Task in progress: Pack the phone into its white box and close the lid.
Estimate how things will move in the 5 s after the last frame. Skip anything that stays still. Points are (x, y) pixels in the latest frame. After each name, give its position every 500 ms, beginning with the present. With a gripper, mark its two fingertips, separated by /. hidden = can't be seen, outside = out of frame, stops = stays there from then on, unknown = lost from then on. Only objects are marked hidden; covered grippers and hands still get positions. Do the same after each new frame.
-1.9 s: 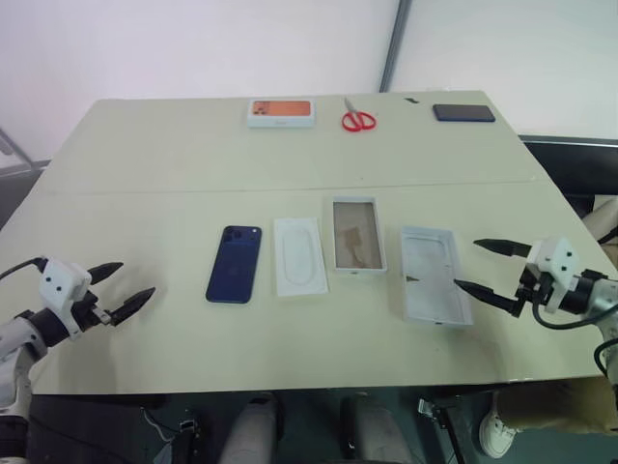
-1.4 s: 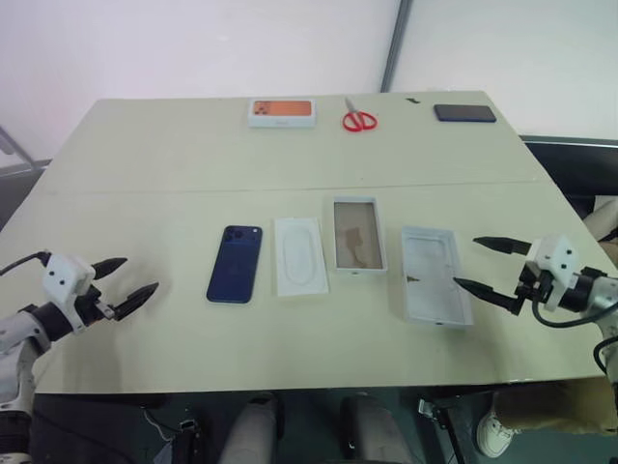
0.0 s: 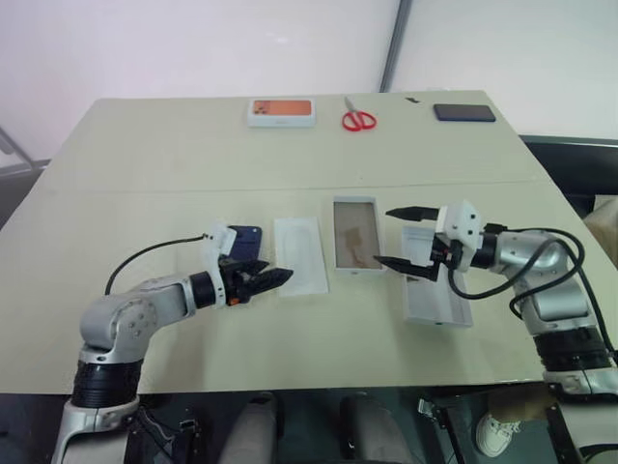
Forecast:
white insert tray: (299, 255) (299, 255) (300, 256) (304, 253) (294, 234) (292, 223) (295, 207) (307, 224) (327, 245) (330, 252) (328, 253)
white box base with brown interior: (357, 235) (357, 235) (357, 235) (357, 235) (357, 235) (359, 236) (333, 248) (327, 254) stops
left gripper: (269, 263)/(294, 272) (280, 260)/(296, 264) (292, 257)/(297, 257) (288, 261)/(292, 260) (278, 242)/(281, 241) (276, 232)/(279, 231) (278, 217)/(281, 216) (289, 232)/(292, 231) (308, 248)/(312, 248) (307, 239)/(314, 241) (280, 222)/(294, 227)
right gripper: (385, 213)/(373, 257) (385, 215)/(373, 259) (385, 215)/(373, 259) (386, 214)/(373, 258) (366, 235)/(359, 277) (351, 261)/(348, 275) (322, 280)/(319, 287) (345, 269)/(342, 297) (381, 240)/(372, 271) (371, 232)/(362, 260) (343, 226)/(338, 241)

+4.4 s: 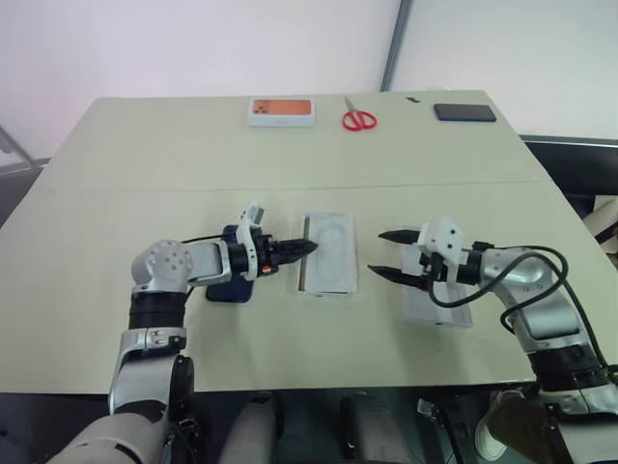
dark blue phone: (235, 263) (235, 263) (235, 263) (235, 263) (235, 263) (235, 263) (231, 264) (226, 265) (229, 264) (242, 267) (247, 267)
white insert tray: (330, 252) (328, 253) (328, 253) (323, 252) (320, 253) (317, 253) (318, 255) (316, 256) (320, 255) (326, 259) (328, 260)
left gripper: (313, 244)/(319, 246) (284, 220)/(297, 223) (264, 231)/(282, 244) (246, 238)/(269, 259) (246, 236)/(269, 256) (246, 234)/(269, 254) (226, 239)/(243, 250) (201, 250)/(209, 249) (210, 262)/(214, 259) (233, 261)/(240, 257) (237, 260)/(245, 256)
right gripper: (378, 235)/(367, 266) (347, 222)/(341, 239) (328, 239)/(325, 248) (309, 252)/(307, 255) (313, 251)/(311, 254) (317, 250)/(316, 253) (306, 237)/(305, 240) (282, 227)/(280, 230) (267, 259)/(267, 263) stops

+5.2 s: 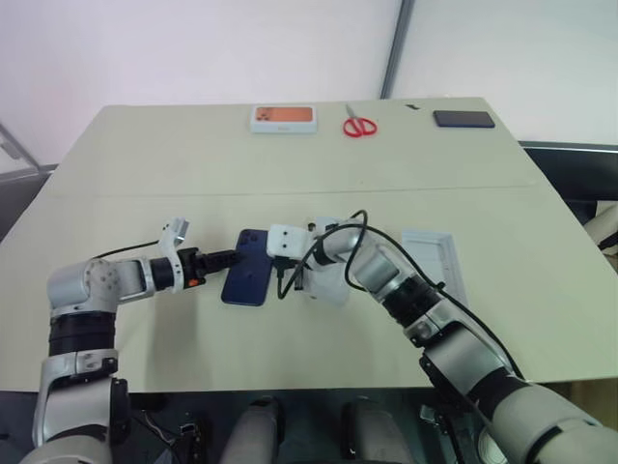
dark blue phone: (249, 267) (252, 266) (256, 265) (255, 264) (249, 269) (250, 268) (255, 263) (245, 264) (245, 266) (248, 263) (233, 245)
left gripper: (238, 259)/(247, 255) (238, 261)/(245, 257) (242, 261)/(251, 257) (239, 259)/(247, 255) (234, 268)/(242, 264) (237, 268)/(246, 264) (250, 265)/(261, 260) (253, 266)/(263, 261) (242, 267)/(251, 262) (243, 275)/(251, 271) (233, 257)/(239, 253)
right gripper: (272, 259)/(271, 263) (273, 259)/(272, 263) (276, 258)/(275, 262) (276, 258)/(275, 262) (270, 263)/(269, 267) (271, 262)/(270, 266) (276, 260)/(275, 264) (267, 264)/(267, 268) (267, 264)/(267, 268) (269, 264)/(268, 268) (261, 246)/(258, 250)

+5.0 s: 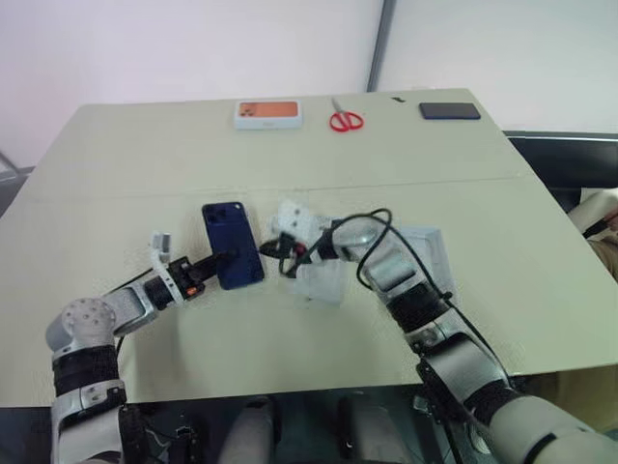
dark blue phone: (233, 245) (238, 238) (256, 246) (253, 244) (256, 242) (258, 244) (278, 246) (299, 248) (307, 250) stops
white insert tray: (322, 257) (322, 256) (323, 256) (312, 253) (303, 252) (300, 253) (305, 252) (309, 252) stops
white box base with brown interior: (322, 259) (322, 258) (323, 258) (312, 253) (303, 252) (300, 254) (305, 253) (309, 253) stops
left gripper: (233, 257)/(239, 253) (236, 250)/(242, 246) (253, 259)/(260, 255) (251, 257)/(257, 253) (252, 254)/(259, 250) (254, 256)/(261, 252) (268, 252)/(274, 245) (281, 247)/(286, 238) (287, 241)/(291, 233) (295, 234)/(301, 227) (304, 230)/(310, 223)
right gripper: (261, 246)/(258, 250) (306, 263)/(304, 289) (315, 278)/(312, 305) (307, 281)/(304, 294) (298, 279)/(296, 295) (295, 277)/(293, 301) (312, 263)/(309, 285) (330, 248)/(326, 270) (334, 242)/(330, 263) stops

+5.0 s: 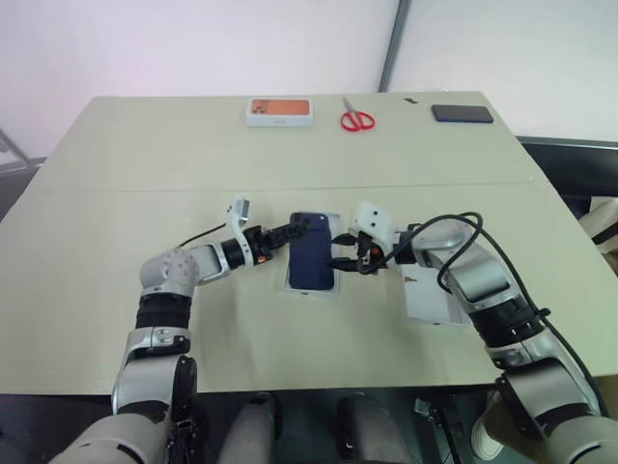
dark blue phone: (311, 250) (312, 251) (313, 251) (316, 251) (336, 267) (346, 272) (352, 273) stops
white insert tray: (313, 252) (314, 253) (315, 253) (318, 253) (337, 268) (347, 273) (353, 274) stops
white box base with brown interior: (313, 253) (314, 254) (315, 254) (318, 254) (337, 268) (347, 274) (353, 275) stops
white box lid with blue phone picture: (434, 276) (434, 276) (434, 276) (435, 276) (439, 277) (440, 278) (445, 278) (452, 278) stops
left gripper: (304, 230)/(310, 223) (290, 228)/(294, 225) (279, 232)/(283, 231) (291, 240)/(295, 239) (308, 257)/(311, 257) (318, 270)/(321, 270) (313, 264)/(316, 264) (291, 251)/(295, 251) (273, 242)/(279, 246) (251, 234)/(268, 261) (250, 241)/(266, 275)
right gripper: (330, 241)/(326, 263) (333, 231)/(330, 251) (338, 219)/(332, 236) (347, 240)/(344, 245) (363, 253)/(362, 257) (373, 264)/(372, 268) (385, 270)/(383, 274) (395, 277)/(393, 280) (405, 271)/(399, 278) (426, 242)/(399, 265) (443, 265)/(407, 290)

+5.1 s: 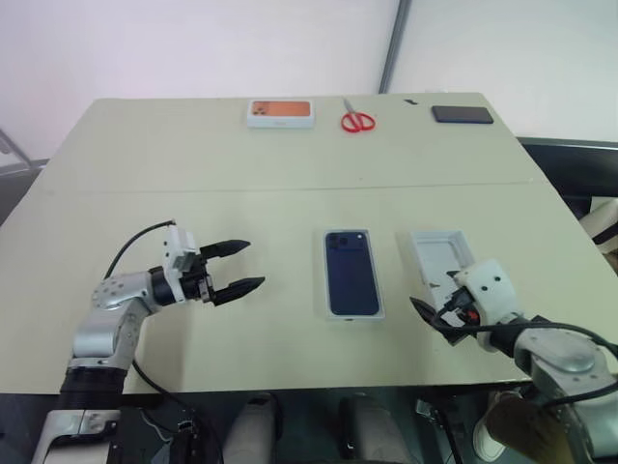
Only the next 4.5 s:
white box lid with blue phone picture: (452, 279) (449, 278) (446, 276) (414, 256) (351, 223) (321, 221) (306, 228) (292, 263) (312, 267) (331, 268)
left gripper: (251, 244)/(266, 278) (251, 257)/(262, 296) (252, 272)/(259, 315) (249, 271)/(257, 312) (250, 253)/(263, 289) (249, 234)/(269, 263) (250, 234)/(270, 263) (255, 241)/(275, 270) (283, 248)/(295, 263) (312, 252)/(318, 254)
right gripper: (446, 273)/(409, 297) (437, 274)/(413, 293) (431, 281)/(422, 292) (401, 271)/(396, 276) (345, 245)/(341, 242) (319, 240)/(314, 236) (305, 241)/(300, 238) (292, 274)/(287, 271) (333, 249)/(320, 254) (381, 218)/(358, 232)

